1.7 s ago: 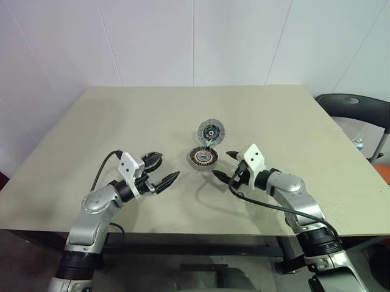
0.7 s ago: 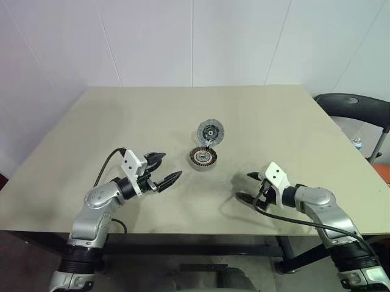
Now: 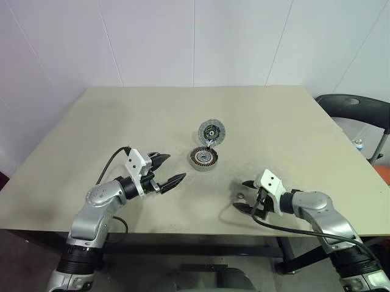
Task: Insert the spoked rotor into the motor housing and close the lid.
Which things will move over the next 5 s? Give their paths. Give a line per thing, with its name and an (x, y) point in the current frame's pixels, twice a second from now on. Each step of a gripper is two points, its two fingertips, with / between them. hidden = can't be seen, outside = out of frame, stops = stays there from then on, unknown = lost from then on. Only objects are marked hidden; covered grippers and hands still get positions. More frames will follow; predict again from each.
small metal ring: (241, 196) (239, 196) (236, 197) (214, 169) (199, 152) (196, 153) (195, 153) (193, 155) stops
spoked rotor: (151, 162) (150, 162) (149, 163) (147, 162) (146, 162) (144, 162) (143, 163) stops
round motor housing: (204, 159) (202, 159) (201, 159) (201, 159) (199, 158) (197, 158) stops
gray motor lid: (211, 133) (210, 133) (209, 134) (209, 132) (207, 131) (205, 131) (204, 131) stops
right gripper: (241, 183)/(232, 204) (237, 188)/(231, 202) (232, 193)/(230, 200) (212, 166)/(211, 171) (197, 150)/(196, 155) (194, 151)/(192, 156) (193, 150)/(191, 156) (191, 152)/(189, 158) stops

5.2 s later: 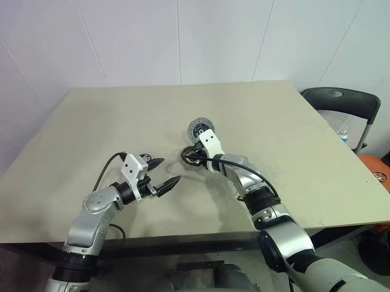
small metal ring: (192, 155) hidden (193, 156) (193, 156) (194, 156) hidden hidden hidden hidden (200, 156) hidden
spoked rotor: (141, 164) (141, 164) (141, 164) (141, 164) (141, 164) (143, 163) (145, 163) (148, 164) (149, 162) (148, 148) (166, 150)
left gripper: (165, 159)/(181, 176) (165, 158)/(182, 176) (166, 159)/(183, 176) (166, 159)/(182, 176) (163, 159)/(178, 174) (158, 158)/(166, 168) (152, 158)/(154, 163) (141, 156)/(141, 163) (141, 165)/(141, 168) (139, 152)/(140, 156) (158, 152)/(158, 155)
right gripper: (190, 153)/(188, 158) (187, 152)/(185, 158) (186, 150)/(186, 160) (186, 150)/(187, 162) (187, 151)/(189, 162) (190, 154)/(190, 161) (192, 156)/(192, 160) (193, 156)/(192, 159) (191, 158)/(191, 161) (196, 159)/(196, 162) (205, 162)/(204, 165)

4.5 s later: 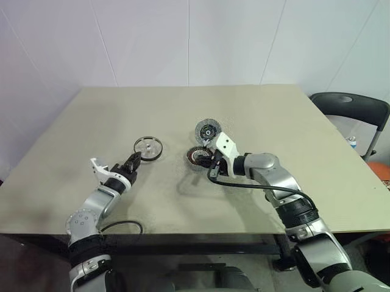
spoked rotor: (148, 148) (166, 150) (184, 151) (198, 152) (198, 151) (199, 153) (200, 154) (199, 156) (203, 156) stops
left gripper: (139, 152)/(140, 156) (158, 152)/(158, 155) (176, 151)/(176, 154) (191, 151)/(190, 155) (191, 151)/(190, 154) (191, 151)/(190, 155) (192, 151)/(191, 155) (190, 146)/(185, 157) (188, 144)/(185, 150) (203, 145)/(202, 148) (210, 151)/(208, 154)
right gripper: (196, 159)/(196, 162) (205, 162)/(204, 165) (213, 166)/(213, 168) (220, 169)/(220, 171) (220, 168)/(220, 171) (219, 168)/(219, 170) (219, 168)/(219, 171) (219, 169)/(219, 171) (216, 169)/(216, 172) stops

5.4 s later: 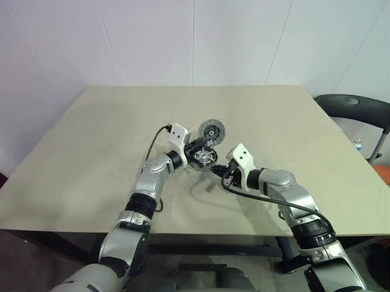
spoked rotor: (204, 156) (199, 156) (199, 156) (199, 156) (199, 151) (198, 157) (199, 167) (194, 174) (195, 176) stops
round motor housing: (204, 159) (199, 159) (199, 159) (199, 159) (198, 155) (198, 161) (198, 171) (194, 177) (195, 178) stops
gray motor lid: (211, 132) (207, 132) (207, 132) (207, 132) (211, 135) (211, 143) (213, 153) (206, 157) (207, 159) (212, 161) (212, 162)
left gripper: (207, 139)/(206, 142) (172, 164)/(172, 167) (168, 164)/(168, 167) (167, 164)/(167, 166) (166, 164)/(166, 166) stops
right gripper: (211, 167)/(211, 170) (202, 159)/(202, 161) (201, 153)/(198, 175) (202, 149)/(200, 172) (202, 146)/(200, 165) (202, 151)/(200, 169) (204, 161)/(202, 180) (204, 166)/(201, 198) (203, 168)/(201, 199) (203, 169)/(201, 194) (200, 173)/(197, 193)

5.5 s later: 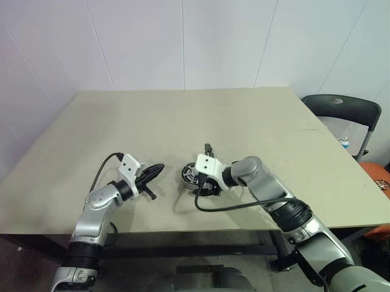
gray motor lid: (211, 157) (211, 156) (211, 157) (207, 162) (201, 172) (200, 176) stops
right gripper: (196, 177)/(191, 192) (207, 168)/(204, 177) (218, 158)/(217, 163) (211, 158)/(211, 161) (196, 167)/(196, 170) (194, 177)/(193, 180) (193, 179)/(193, 182) (191, 177)/(191, 179) (188, 173)/(188, 175) (189, 175)/(189, 178) (190, 177)/(190, 179)

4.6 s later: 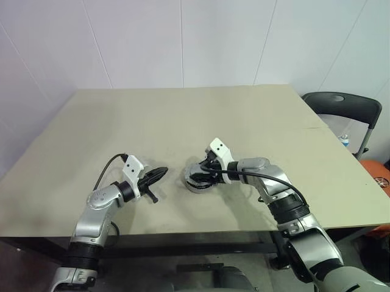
round motor housing: (199, 179) (200, 179) (201, 179) (202, 180) (201, 180) (201, 180) (202, 181) (203, 181) (200, 179) (189, 179) (178, 179)
gray motor lid: (200, 175) (200, 176) (201, 177) (202, 177) (201, 178) (201, 178) (202, 178) (204, 178) (202, 176) (190, 176) (179, 176)
left gripper: (168, 168)/(168, 170) (169, 171)/(168, 173) (172, 170)/(172, 172) (176, 169)/(175, 171) (198, 162)/(197, 165) (208, 171)/(207, 173) (207, 175)/(207, 177) (208, 174)/(207, 176) (208, 173)/(208, 175) (204, 168)/(203, 171) (199, 164)/(198, 166)
right gripper: (190, 176)/(190, 178) (190, 177)/(190, 179) (192, 178)/(192, 180) (194, 179)/(194, 181) (194, 180)/(194, 182) (194, 180)/(194, 182) (194, 184)/(194, 186) (219, 189)/(220, 192) (210, 176)/(210, 179) (199, 174)/(199, 176) (188, 171)/(188, 174)

